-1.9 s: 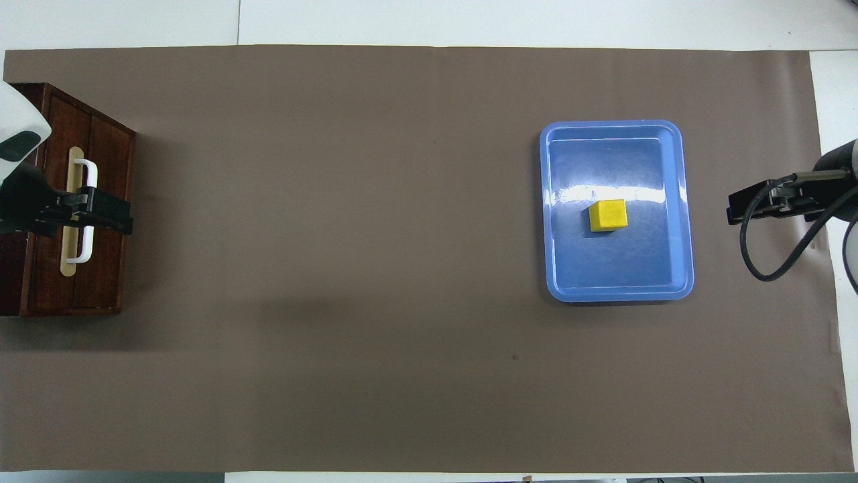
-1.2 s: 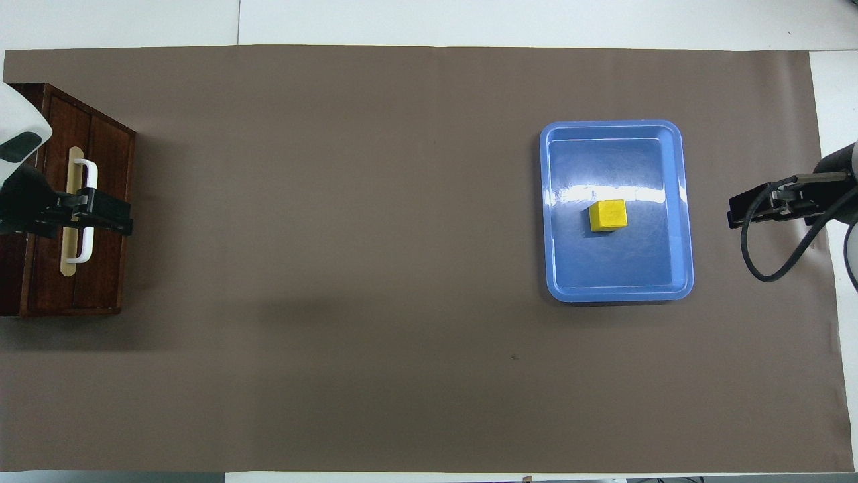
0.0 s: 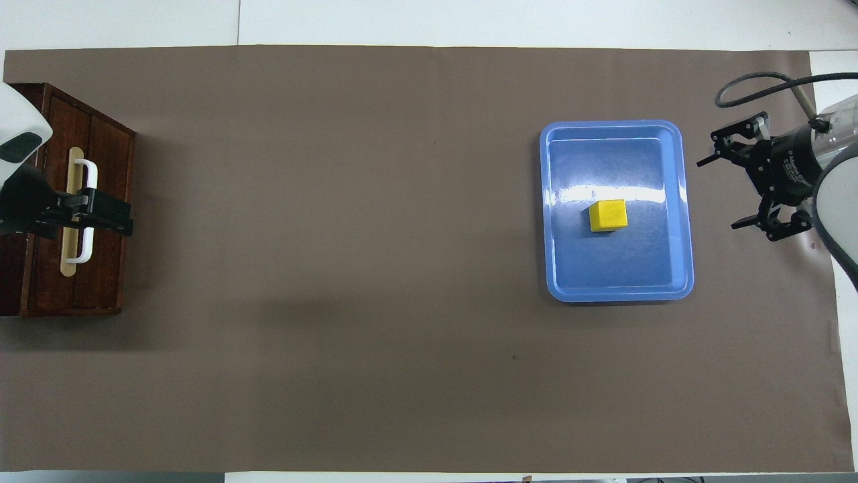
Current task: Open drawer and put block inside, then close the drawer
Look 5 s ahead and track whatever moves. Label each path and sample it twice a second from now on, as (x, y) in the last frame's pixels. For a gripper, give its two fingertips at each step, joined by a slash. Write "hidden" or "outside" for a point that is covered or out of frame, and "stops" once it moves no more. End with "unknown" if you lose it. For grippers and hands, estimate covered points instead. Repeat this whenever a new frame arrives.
yellow block: (609, 215) (609, 215) (609, 215) (609, 215) (609, 215) (609, 215) (609, 215) (609, 215) (609, 215) (610, 208) (605, 185)
robot's left gripper: (122, 227)/(50, 230) (122, 227)/(50, 230) (122, 227)/(50, 230) (122, 227)/(50, 230) (122, 227)/(50, 230) (122, 227)/(50, 230) (124, 224)/(51, 227) (131, 199)/(59, 193) (143, 189)/(78, 179) (135, 195)/(72, 187) (141, 200)/(80, 193)
robot's right gripper: (734, 220)/(702, 163) (692, 193)/(685, 134) (656, 198)/(649, 147) (631, 218)/(625, 170) (621, 233)/(617, 187) (618, 232)/(616, 187) (611, 234)/(609, 189) (609, 237)/(607, 193) (605, 234)/(603, 203) (605, 230)/(603, 204) (606, 198)/(602, 169)

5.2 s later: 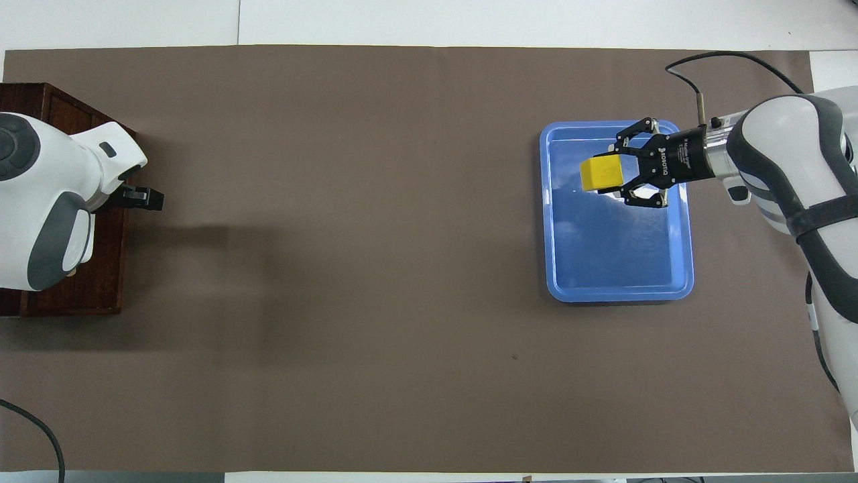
yellow block: (602, 173) (555, 164) (490, 164) (433, 176) (388, 181) (374, 182) (360, 187) stops
wooden drawer with white handle: (56, 207) (74, 203) (95, 203) (105, 203) stops
robot's left gripper: (145, 202)/(85, 194) (185, 192)/(126, 189) (230, 190)/(173, 191) (244, 190)/(188, 195) (234, 176)/(174, 183) (229, 151)/(183, 195) (282, 153)/(277, 215) (348, 162)/(350, 222) (339, 154)/(346, 214) (337, 158)/(345, 214) (348, 173)/(353, 209)
robot's right gripper: (598, 189)/(594, 159) (556, 181)/(551, 151) (487, 182)/(482, 150) (434, 197)/(432, 164) (388, 201)/(388, 168) (371, 206)/(371, 173) (365, 205)/(365, 172) stops

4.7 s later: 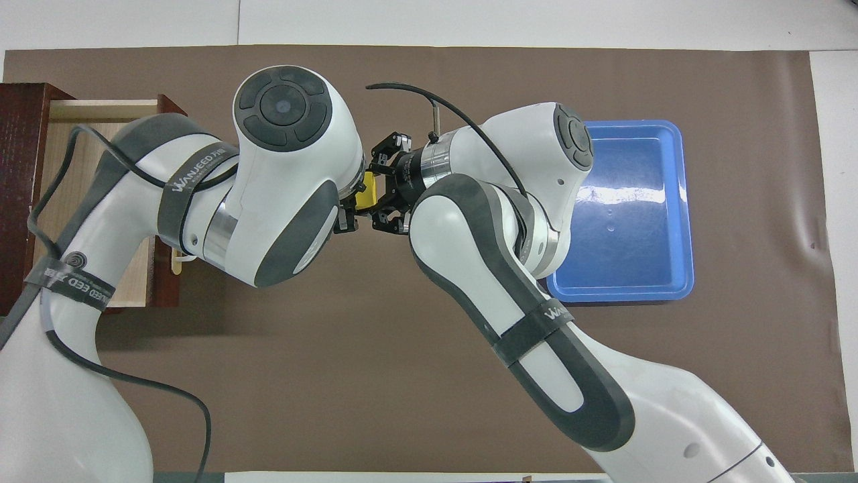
yellow block: (358, 189) (359, 190) (361, 190) (326, 187) (201, 178) (112, 174) (106, 193) (118, 210) (119, 211) hidden (75, 211)
robot's left gripper: (341, 167)/(348, 210) (348, 174)/(352, 208) (349, 174)/(353, 208) (331, 172)/(335, 206) (177, 159)/(174, 195) (67, 152)/(65, 187) (98, 181)/(97, 212) (104, 190)/(103, 228) (145, 147)/(148, 206) (196, 178)/(193, 233) (155, 177)/(156, 231)
robot's right gripper: (360, 210)/(360, 177) (363, 210)/(362, 177) (365, 210)/(365, 172) (427, 195)/(428, 139) (569, 210)/(546, 157) (704, 222)/(653, 189) (786, 211)/(717, 208) (795, 206)/(724, 209) (798, 207)/(728, 209) (805, 207)/(734, 209) (825, 210)/(754, 208)

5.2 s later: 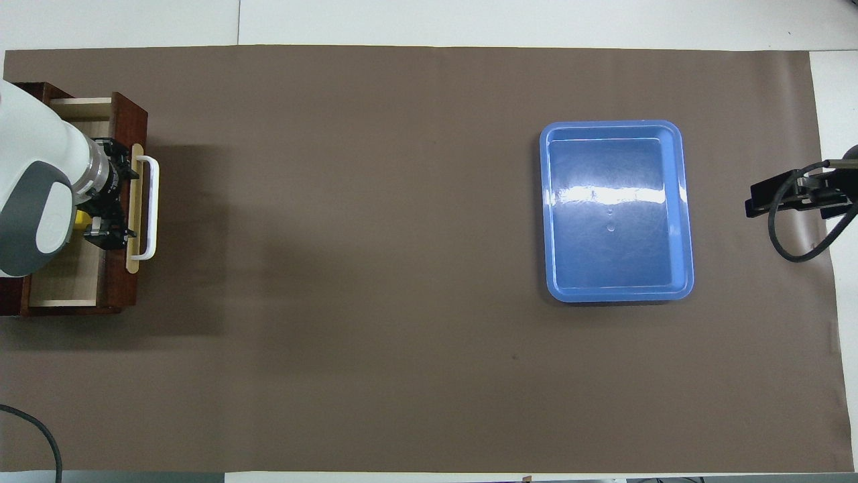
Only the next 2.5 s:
wooden drawer with white handle: (84, 201) (62, 204) stops
robot's left gripper: (129, 177)/(128, 231) (65, 178)/(64, 233) (58, 179)/(52, 234) (57, 190)/(14, 244) (114, 227)/(46, 255) (124, 222)/(55, 235)

